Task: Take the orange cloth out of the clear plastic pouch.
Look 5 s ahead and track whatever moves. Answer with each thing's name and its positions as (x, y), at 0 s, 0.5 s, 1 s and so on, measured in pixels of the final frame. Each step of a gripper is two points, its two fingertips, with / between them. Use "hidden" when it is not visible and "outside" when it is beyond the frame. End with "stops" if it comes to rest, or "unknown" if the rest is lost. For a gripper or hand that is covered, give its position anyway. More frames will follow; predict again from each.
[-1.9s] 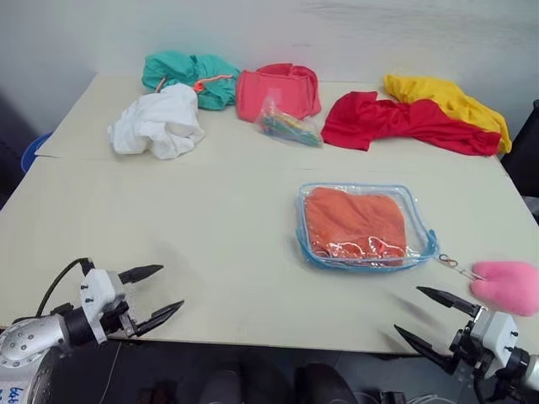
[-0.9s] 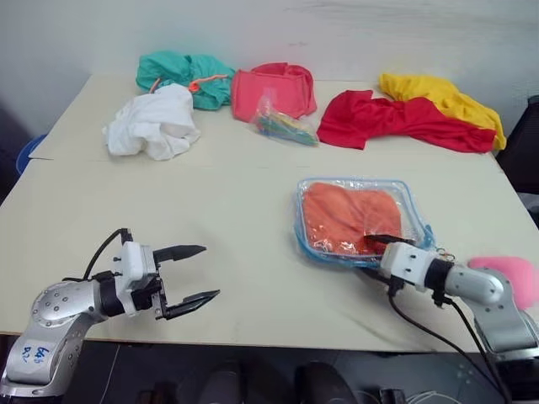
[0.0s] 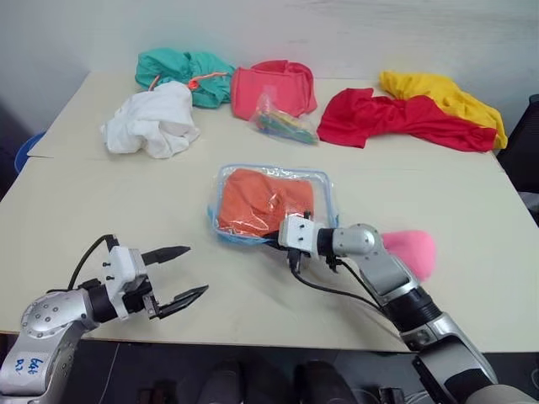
pink plush keychain: (403, 255) (401, 255) (389, 253) (339, 254) (308, 260) (319, 266) (316, 270) (303, 269) (280, 264) (268, 261) (266, 261)
left gripper: (190, 248)/(209, 285) (200, 249)/(217, 286) (208, 247)/(222, 284) (228, 241)/(242, 280) (276, 244)/(282, 286) (305, 259)/(306, 286) (301, 269)/(303, 278) (287, 269)/(290, 277) (264, 264)/(267, 270) (252, 261)/(255, 267) (251, 261)/(253, 267)
right gripper: (261, 236)/(261, 242) (293, 234)/(289, 264) (369, 246)/(367, 261) (359, 257)/(357, 265) (323, 267)/(321, 290) (351, 272)/(347, 311) (362, 238)/(360, 278) (341, 209)/(343, 239) (346, 232)/(348, 242) (336, 234)/(337, 244) (313, 222)/(316, 242)

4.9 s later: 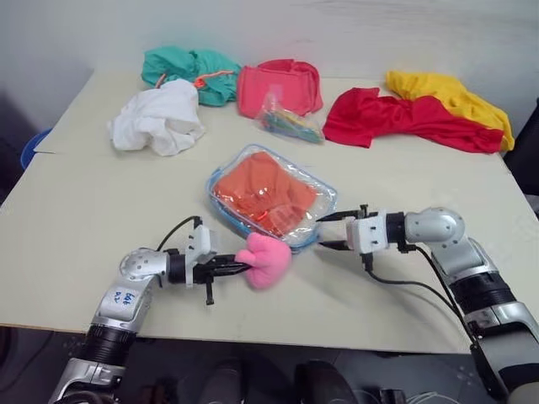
clear plastic pouch with blue trim: (270, 199) (269, 196) (288, 205) (307, 214) (315, 220) (320, 224) (324, 224) (324, 224) (329, 221) (333, 215) (331, 210)
orange cloth: (263, 195) (261, 193) (281, 200) (301, 208) (309, 214) (313, 217) (316, 218) (316, 218) (320, 215) (324, 211) (321, 204)
pink plush keychain: (265, 261) (267, 262) (243, 234) (219, 207) (211, 203) (220, 208) (224, 207) (223, 208) (228, 208) (233, 210) (231, 213)
left gripper: (250, 261)/(253, 267) (253, 263)/(256, 268) (230, 234)/(233, 239) (206, 205)/(209, 209) (189, 199)/(196, 207) (214, 206)/(219, 232) (269, 211)/(260, 251) (289, 221)/(280, 244) (301, 219)/(298, 228) (314, 212)/(315, 217) (314, 219)/(317, 223)
right gripper: (315, 221)/(318, 243) (306, 232)/(307, 235) (329, 242)/(331, 245) (351, 252)/(354, 256) (362, 257)/(365, 271) (367, 252)/(364, 288) (369, 245)/(353, 291) (371, 245)/(350, 290) (344, 245)/(323, 286) (305, 241)/(285, 274) (300, 221)/(287, 240)

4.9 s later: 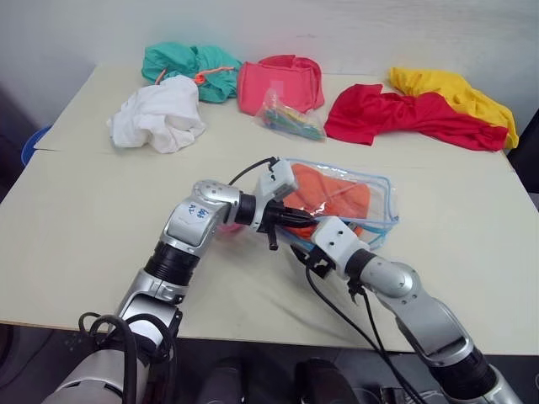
clear plastic pouch with blue trim: (332, 210) (330, 209) (330, 208) (329, 207) (330, 205) (326, 213) (322, 224) (310, 222) (295, 223) (288, 228) (287, 227)
orange cloth: (322, 205) (320, 203) (320, 202) (319, 201) (320, 198) (333, 221) (349, 251) (422, 193) (489, 177) (437, 238) (435, 238)
pink plush keychain: (231, 213) (232, 214) (233, 214) (234, 215) (236, 215) (244, 230) (254, 248) (249, 249) (237, 252) (233, 257) (232, 257)
left gripper: (315, 219)/(318, 223) (316, 217)/(318, 221) (318, 216)/(320, 219) (319, 214)/(321, 218) (321, 212)/(322, 216) (315, 205)/(316, 209) (306, 198)/(307, 202) (295, 201)/(296, 205) (280, 210)/(280, 215) (259, 216)/(261, 228) (206, 202)/(213, 226)
right gripper: (302, 224)/(289, 243) (299, 219)/(289, 236) (297, 217)/(290, 230) (296, 214)/(292, 224) (295, 210)/(292, 215) (330, 226)/(326, 234) (371, 245)/(365, 254) (458, 195)/(455, 201) (504, 197)/(498, 208) (440, 252)/(424, 284) (420, 243)/(403, 291)

